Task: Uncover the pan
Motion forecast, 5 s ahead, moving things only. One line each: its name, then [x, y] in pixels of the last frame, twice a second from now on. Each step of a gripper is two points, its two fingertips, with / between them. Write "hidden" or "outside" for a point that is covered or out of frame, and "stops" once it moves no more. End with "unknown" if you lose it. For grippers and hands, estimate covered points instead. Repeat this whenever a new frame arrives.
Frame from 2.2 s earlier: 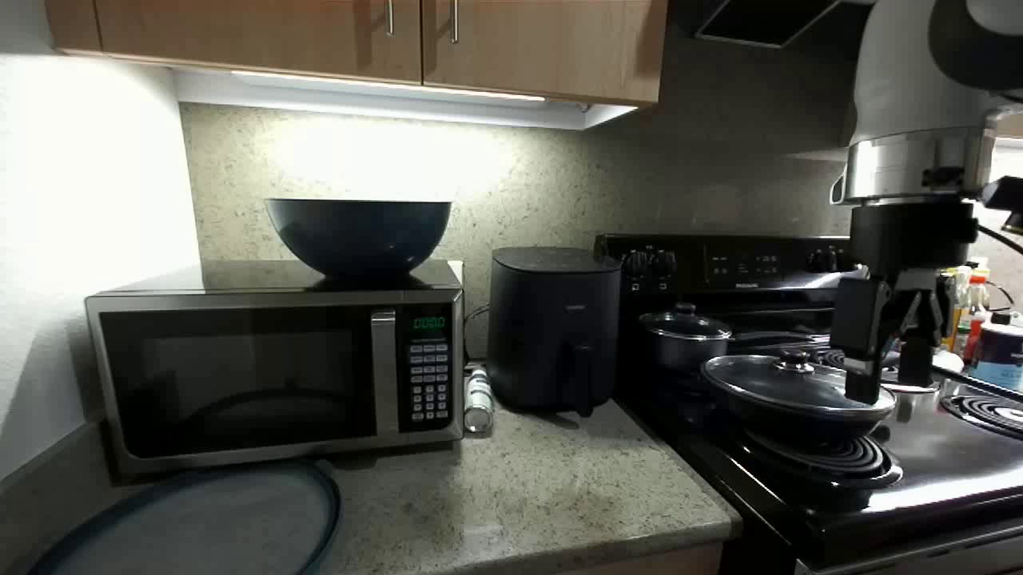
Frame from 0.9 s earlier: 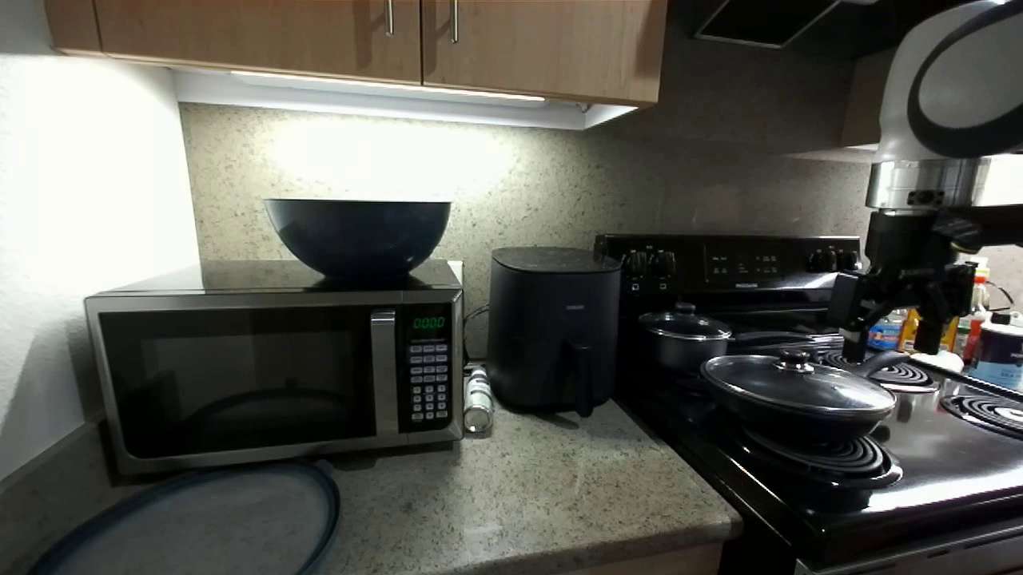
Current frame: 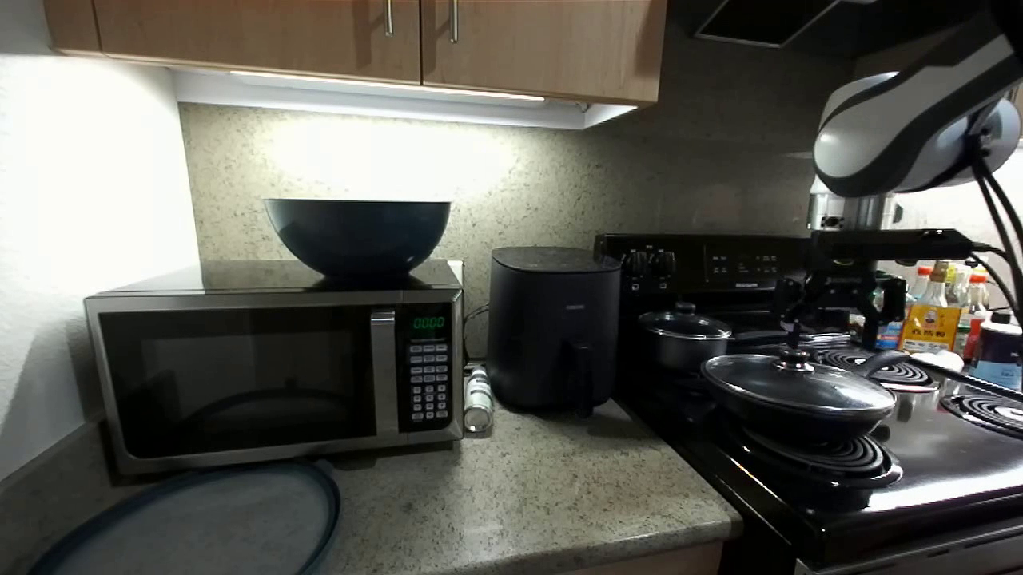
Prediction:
large glass lid with knob: [798, 383] [798, 383] [798, 383] [798, 383] [798, 383] [797, 382] [792, 375] [755, 331] [732, 311] [693, 298] [646, 284]
gripper: [866, 350]/[796, 348] [851, 353]/[785, 351] [833, 351]/[771, 350] [827, 355]/[767, 355] [824, 362]/[769, 362] [807, 360]/[776, 361] [806, 358]/[776, 359] [765, 309]/[737, 311] [737, 282]/[709, 284] [734, 288]/[706, 291] [656, 256]/[630, 261]

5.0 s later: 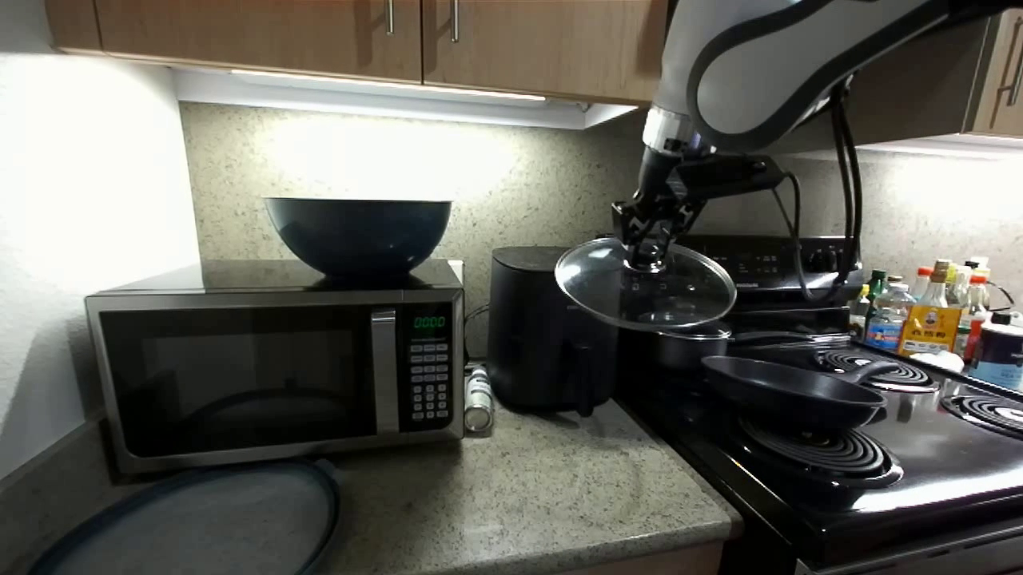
large glass lid with knob: [646, 284] [628, 286] [602, 255] [580, 234] [569, 233] [556, 218] [556, 229] [558, 243] [559, 254] stops
gripper: [656, 256]/[630, 261] [642, 265]/[617, 271] [620, 226]/[593, 227] [594, 216]/[568, 215] [586, 216]/[561, 212] [571, 201]/[548, 195] [571, 221]/[548, 216] [573, 224]/[551, 218] [577, 237]/[556, 233] [575, 236]/[554, 233] [577, 232]/[540, 224]

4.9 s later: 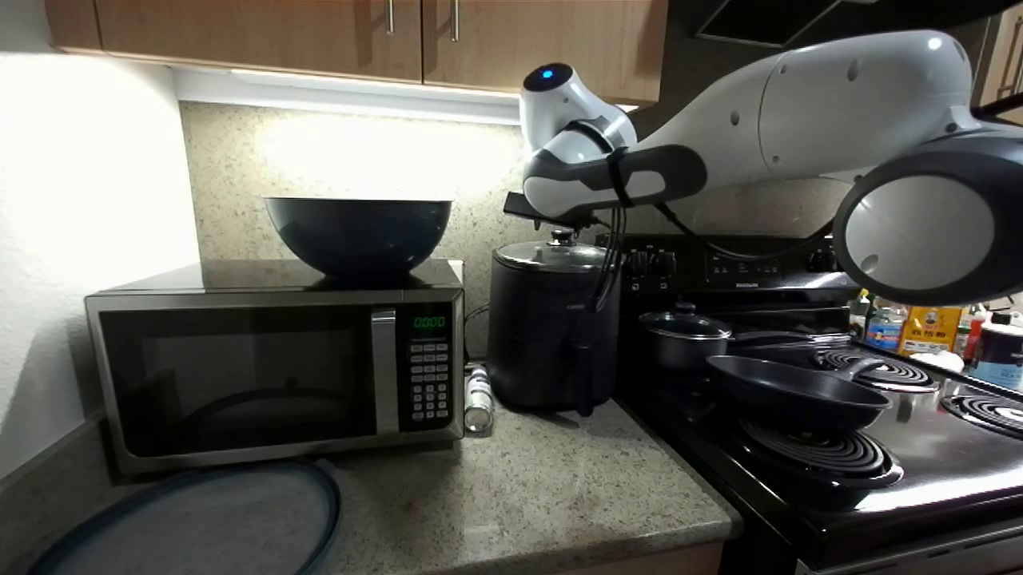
gripper: [576, 234]/[541, 226] [583, 226]/[540, 221] [636, 214]/[586, 219] [637, 216]/[587, 223] [673, 254]/[622, 267] [675, 261]/[626, 274] [680, 255]/[628, 265] [705, 270]/[650, 280] [717, 275]/[660, 287] [745, 298]/[685, 306] [755, 315]/[695, 318]

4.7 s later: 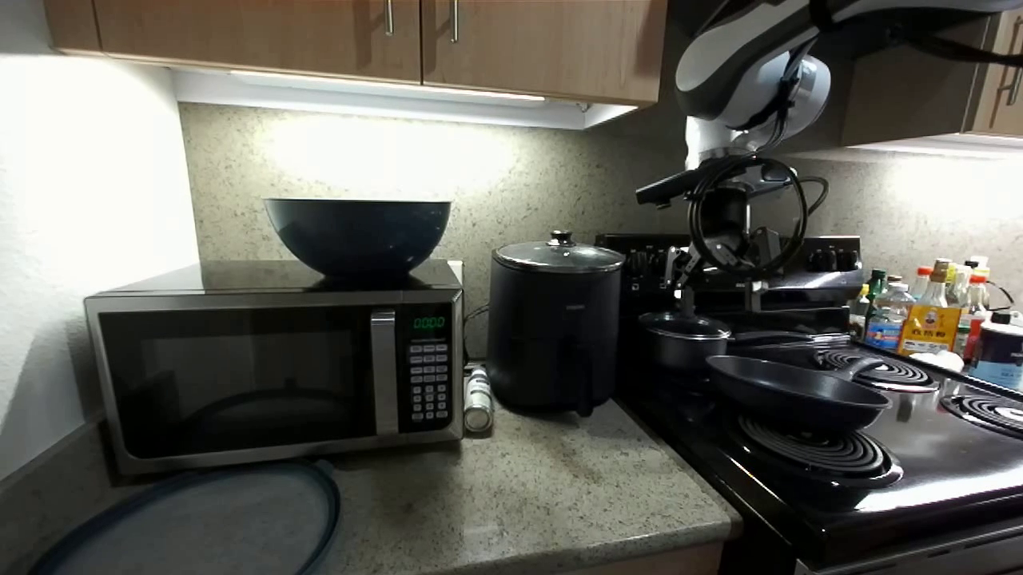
gripper: [751, 314]/[691, 318] [756, 322]/[696, 325] [793, 378]/[734, 379] [835, 390]/[776, 390] [823, 370]/[760, 374] [817, 367]/[755, 373] [794, 371]/[737, 379] [796, 341]/[739, 345] [788, 323]/[729, 328] [769, 347]/[714, 356] [766, 360]/[712, 370]

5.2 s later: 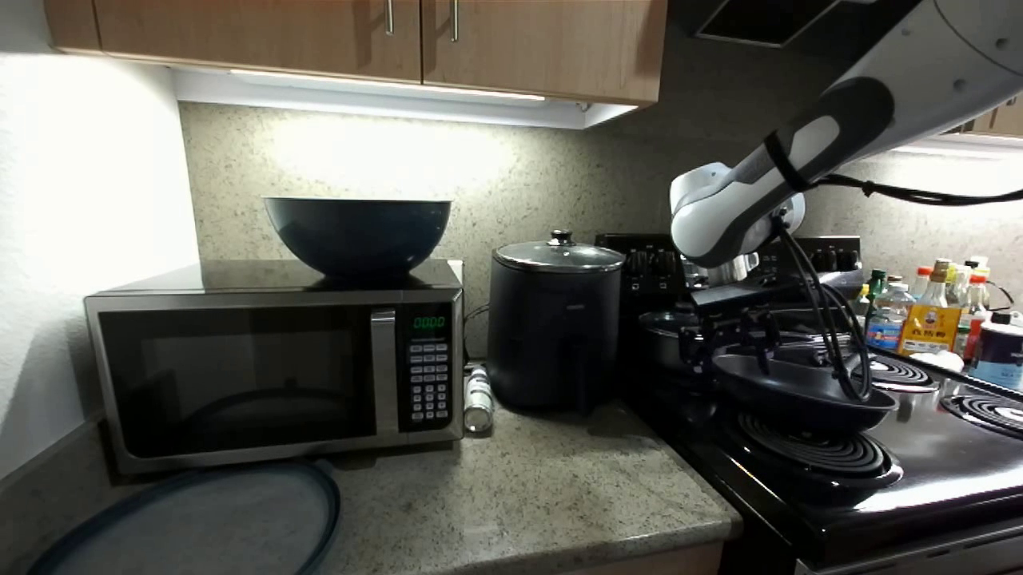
black frying pan: [804, 395] [804, 395] [804, 395] [821, 401] [789, 396] [764, 392] [758, 393] [673, 397] [649, 410] [635, 417] [608, 424]
gripper: [763, 374]/[709, 384] [752, 388]/[710, 398] [739, 387]/[723, 391] [733, 386]/[727, 388] [707, 379]/[702, 381] [679, 374]/[675, 376] [677, 376]/[673, 378] [600, 381]/[596, 384] [569, 388]/[565, 392] [556, 402]/[553, 406] [519, 417]/[516, 421]

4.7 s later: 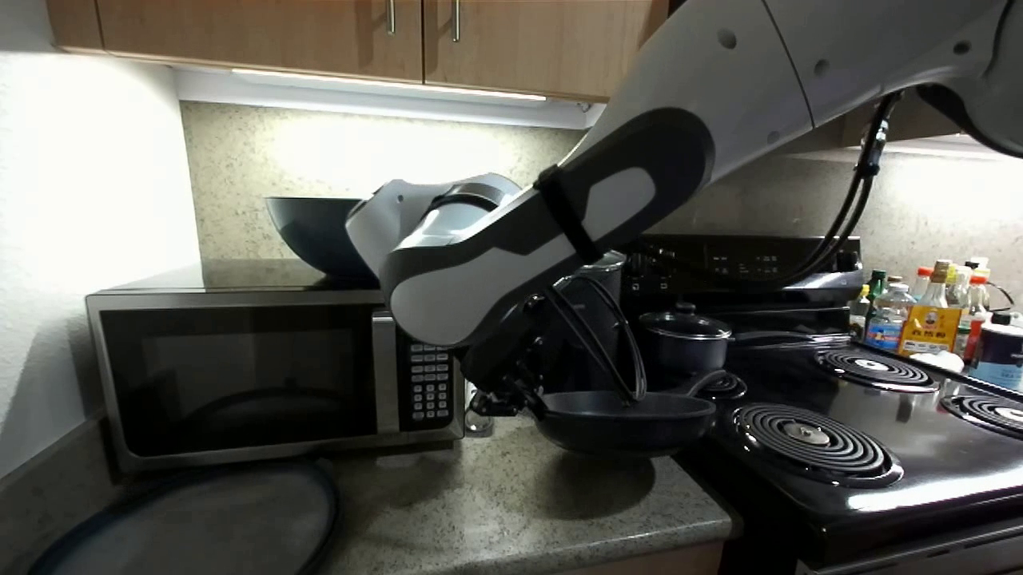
black frying pan: [627, 420] [598, 426] [584, 435] [572, 444] [563, 452] stops
gripper: [544, 409]/[540, 413] [517, 419]/[513, 423] [515, 422]/[512, 426] [495, 457]/[491, 462] [486, 468]/[481, 473] [503, 462]/[479, 493] [507, 371]/[462, 424] [509, 338]/[462, 392] [528, 323]/[481, 374] [612, 321]/[561, 362] [620, 330]/[567, 369]

